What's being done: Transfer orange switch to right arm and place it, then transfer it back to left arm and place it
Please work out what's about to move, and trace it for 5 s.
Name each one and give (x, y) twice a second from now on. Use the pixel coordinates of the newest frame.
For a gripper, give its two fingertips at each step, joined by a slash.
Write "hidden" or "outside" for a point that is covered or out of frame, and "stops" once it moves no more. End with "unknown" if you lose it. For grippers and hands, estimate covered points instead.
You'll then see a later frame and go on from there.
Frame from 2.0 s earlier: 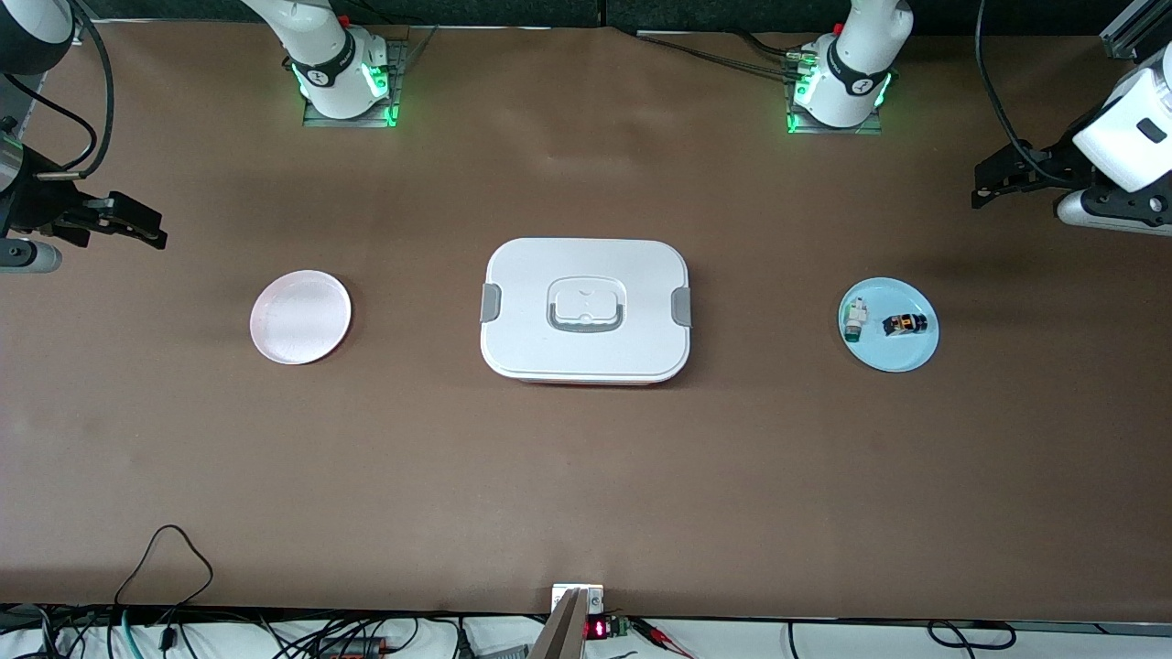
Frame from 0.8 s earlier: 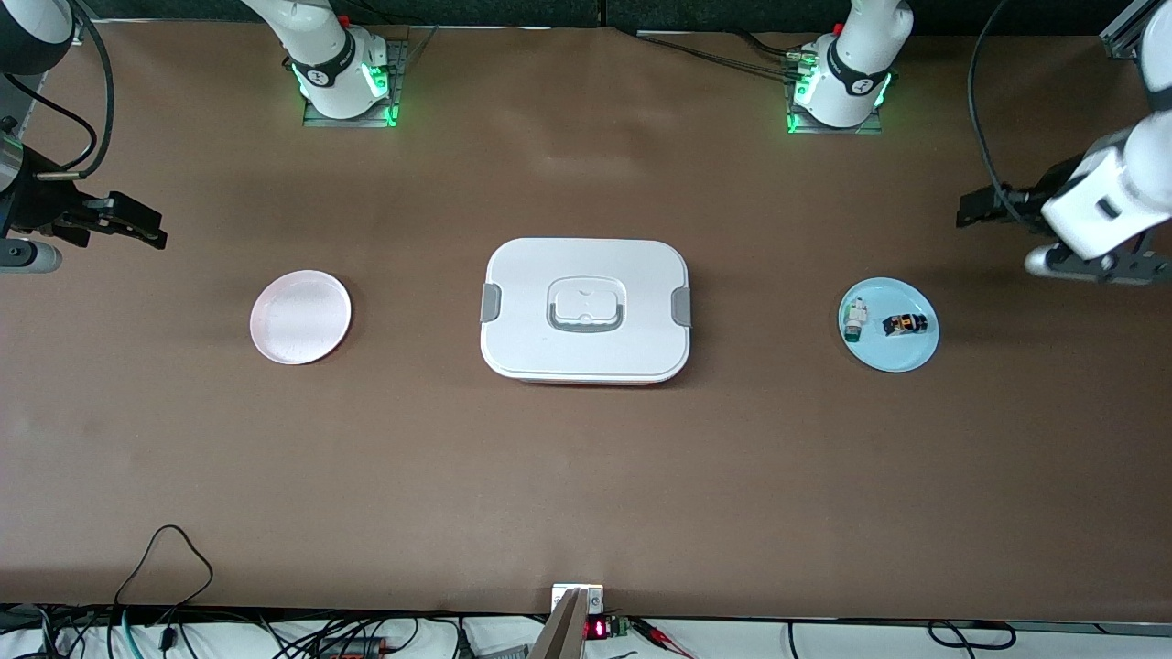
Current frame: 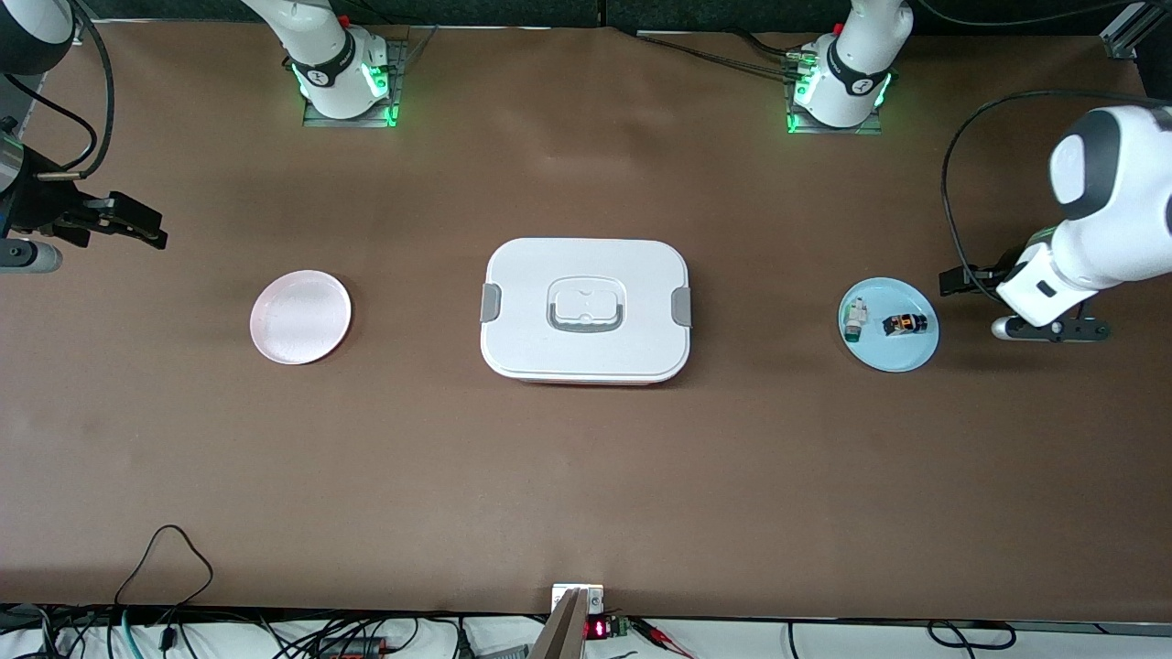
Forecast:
orange and black switch: (905, 324) (905, 324) (905, 324) (905, 324) (904, 324) (900, 322) (895, 314) (874, 263) (813, 190) (736, 115) (662, 96)
robot's left gripper: (943, 291)/(1001, 292) (914, 302)/(966, 303) (899, 315)/(946, 313) (887, 321)/(932, 319) (883, 321)/(926, 320) (884, 322)/(917, 323) (882, 315)/(917, 318) (857, 262)/(895, 263) (803, 187)/(844, 181) (721, 100)/(764, 86) (650, 102)/(684, 72)
robot's right gripper: (90, 240)/(161, 242) (90, 240)/(161, 242) (93, 241)/(163, 243) (104, 244)/(174, 244) (101, 242)/(171, 243) (100, 225)/(170, 225) (99, 232)/(169, 231) (103, 232)/(174, 232) (105, 233)/(175, 232) (102, 228)/(173, 223) (149, 222)/(210, 209)

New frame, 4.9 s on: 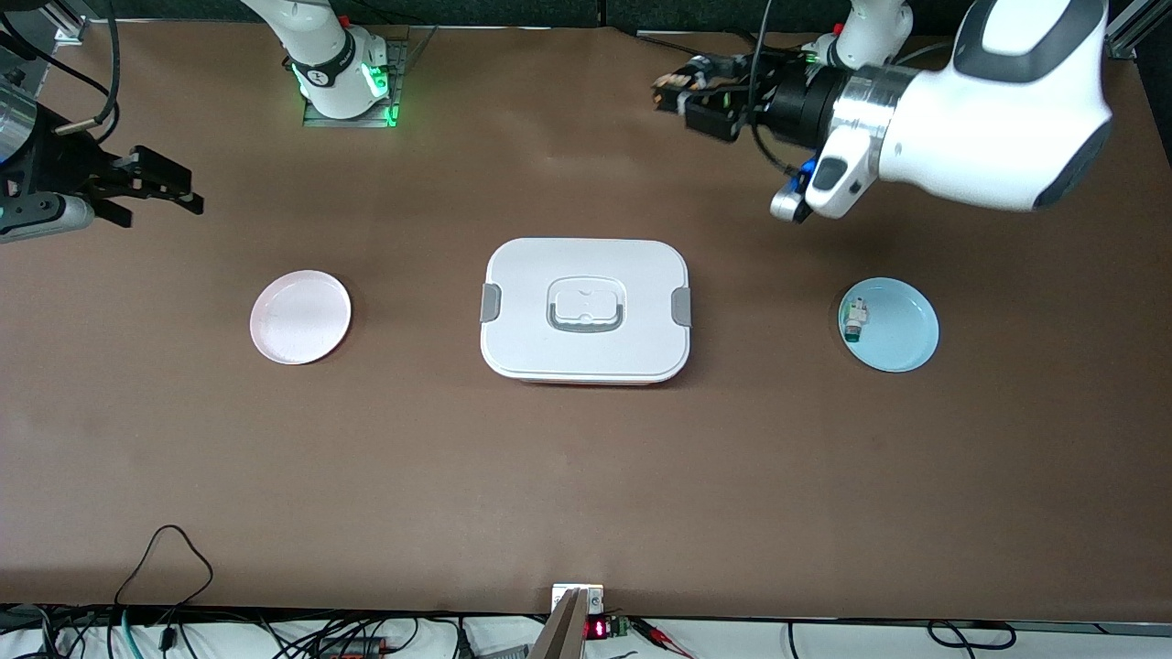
orange and black switch: (676, 88) (606, 126) (516, 142) (513, 154) (517, 160) (519, 164) stops
robot's left gripper: (666, 90)/(702, 64) (598, 141)/(625, 97) (505, 163)/(523, 111) (507, 177)/(522, 123) (510, 182)/(524, 126) (512, 184)/(526, 128) stops
robot's right gripper: (135, 221)/(200, 209) (220, 236)/(264, 217) (317, 231)/(335, 200) (392, 223)/(386, 189) (460, 196)/(439, 159) (487, 194)/(469, 156) (513, 198)/(502, 161) (533, 184)/(520, 147) (538, 187)/(528, 152) (535, 189)/(526, 155) (534, 178)/(529, 161)

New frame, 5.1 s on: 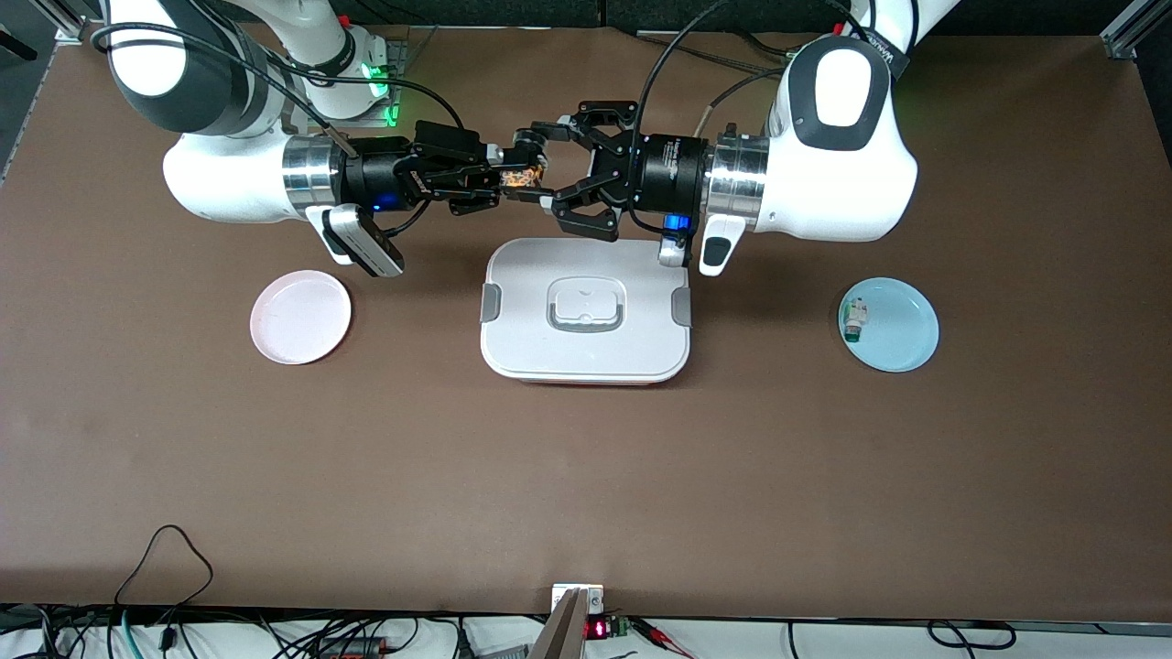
orange and black switch: (524, 168) (520, 168) (509, 172) (466, 183) (397, 202) (332, 247) (293, 282) (282, 298) (292, 302) stops
robot's left gripper: (518, 190)/(531, 133) (518, 192)/(531, 134) (526, 217)/(541, 138) (554, 190)/(582, 117) (698, 119)/(750, 90) (878, 158)/(936, 159) (945, 213)/(1010, 230) (962, 235)/(1036, 250) (959, 234)/(1031, 245) (959, 225)/(1036, 237) (951, 221)/(1029, 232)
robot's right gripper: (534, 178)/(529, 161) (533, 179)/(528, 162) (529, 180)/(524, 162) (479, 195)/(475, 176) (391, 217)/(393, 198) (330, 255)/(342, 239) (261, 310)/(272, 291) (267, 324)/(273, 306) (283, 324)/(288, 307) (295, 324)/(300, 307) (294, 323)/(301, 299)

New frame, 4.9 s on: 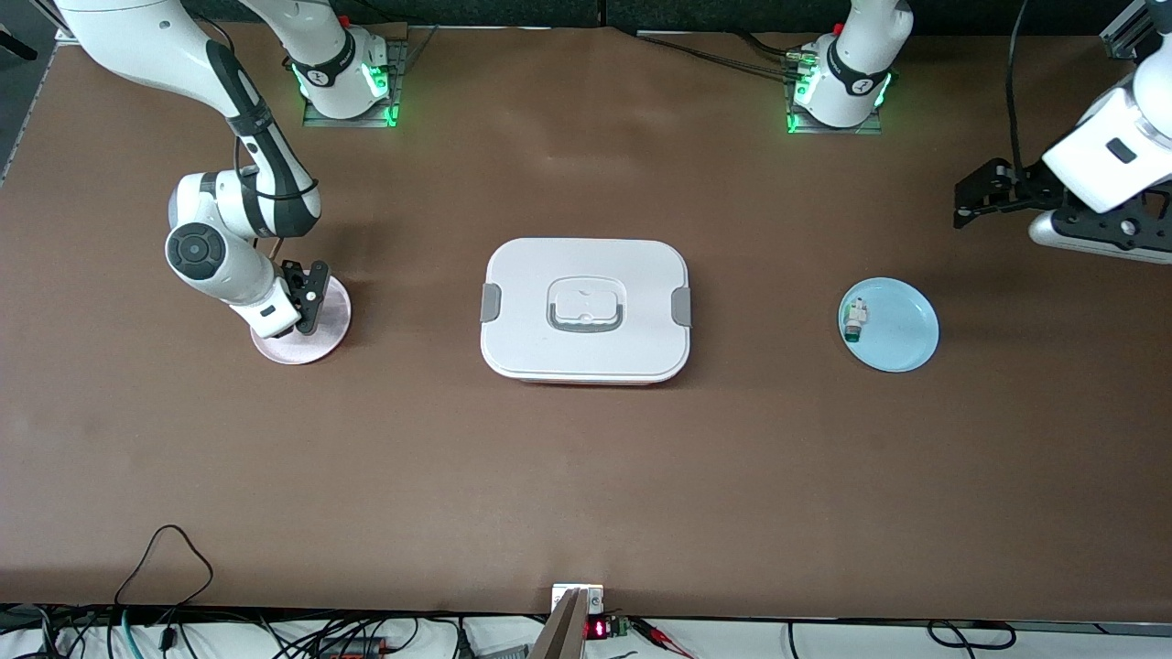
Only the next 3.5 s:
robot's right gripper: (296, 320)/(301, 302) (266, 342)/(287, 298) (248, 329)/(289, 289) (215, 292)/(272, 271) (156, 233)/(224, 225) (75, 271)/(145, 273) (89, 259)/(157, 261) (97, 231)/(166, 234)

